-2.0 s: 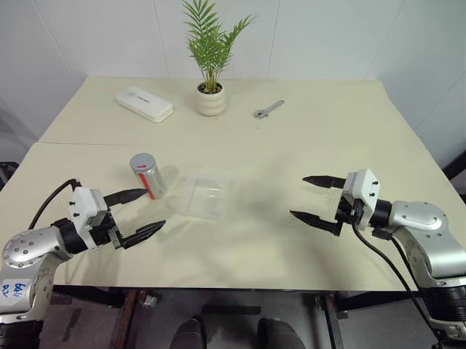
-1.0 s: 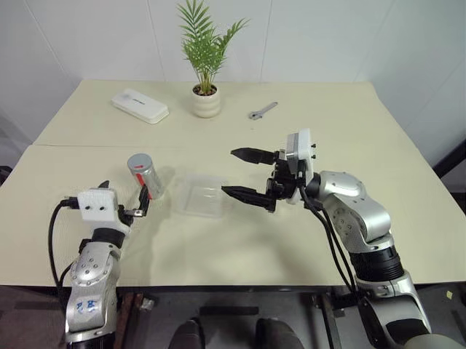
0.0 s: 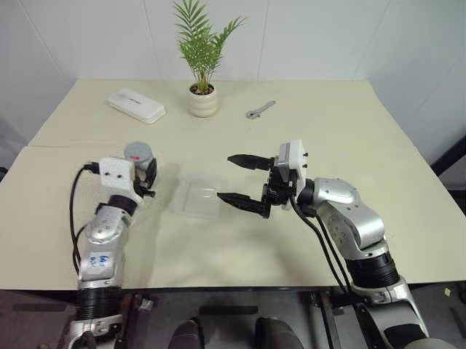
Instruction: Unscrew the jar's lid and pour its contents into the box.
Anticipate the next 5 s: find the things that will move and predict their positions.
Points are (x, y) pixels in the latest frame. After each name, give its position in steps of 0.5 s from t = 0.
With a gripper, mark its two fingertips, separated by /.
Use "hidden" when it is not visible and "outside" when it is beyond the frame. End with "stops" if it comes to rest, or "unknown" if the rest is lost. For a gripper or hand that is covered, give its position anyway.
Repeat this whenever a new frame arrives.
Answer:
silver jar with red stripe: (143, 169) (187, 171) (201, 175) (203, 181) (208, 198) (198, 198) (201, 196) (199, 193) stops
gray lid with red arrow: (138, 153) (183, 153) (198, 156) (199, 162) (203, 179) (193, 178) (197, 177) (196, 174) stops
left gripper: (128, 158)/(155, 158) (180, 159)/(198, 177) (197, 162)/(212, 183) (200, 168)/(216, 188) (211, 183)/(224, 206) (205, 180)/(215, 203) (206, 180)/(216, 201) (205, 177)/(216, 197) stops
right gripper: (227, 159)/(216, 194) (198, 140)/(182, 175) (191, 140)/(174, 170) (186, 150)/(178, 174) (183, 169)/(189, 198) (189, 145)/(193, 190) (173, 153)/(168, 193) (188, 149)/(186, 187) (233, 130)/(230, 162) (199, 140)/(195, 176) (176, 148)/(171, 187)

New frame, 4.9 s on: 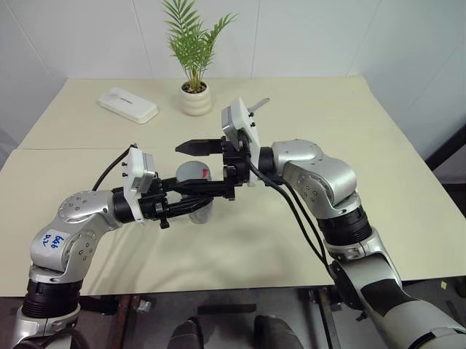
silver jar with red stripe: (197, 194) (196, 192) (194, 191) (193, 190) (193, 187) (190, 186) (192, 190) stops
gray lid with red arrow: (193, 174) (191, 172) (189, 172) (189, 171) (188, 168) (186, 167) (187, 171) (188, 172) (188, 172) (206, 142) (224, 112)
left gripper: (202, 177)/(213, 198) (201, 174)/(212, 195) (199, 174)/(210, 193) (199, 173)/(210, 193) (197, 170)/(209, 191) (194, 169)/(207, 189) (197, 173)/(208, 194) (198, 174)/(209, 195) stops
right gripper: (175, 149)/(170, 188) (182, 146)/(177, 184) (237, 132)/(228, 159) (189, 140)/(186, 177) (176, 146)/(168, 182) (187, 146)/(181, 179) (207, 138)/(200, 168) (196, 141)/(191, 174) (178, 149)/(175, 185) (195, 124)/(191, 150) (211, 99)/(207, 115)

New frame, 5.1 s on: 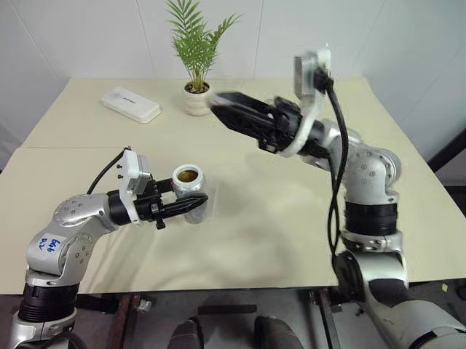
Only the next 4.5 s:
silver jar with red stripe: (191, 193) (182, 179) (169, 169) (152, 157) (152, 147) (165, 150) (154, 135) (81, 159) (53, 179) (55, 180)
gray lid with red arrow: (227, 106) (287, 172) hidden hidden hidden hidden hidden (288, 180) stops
left gripper: (197, 177)/(208, 197) (187, 163)/(199, 181) (175, 153)/(187, 171) (158, 142)/(170, 160) (154, 140)/(163, 133) (173, 150)/(181, 145) (163, 137)/(171, 129) (66, 150)/(92, 150) (34, 169)/(61, 167) (28, 190)/(63, 185)
right gripper: (215, 95)/(210, 108) (287, 164)/(274, 174) (273, 170)/(262, 187) (257, 168)/(246, 193) (247, 165)/(237, 194) (245, 163)/(233, 190) (242, 164)/(231, 191) (248, 167)/(239, 196) (250, 164)/(240, 194) (250, 168)/(240, 199)

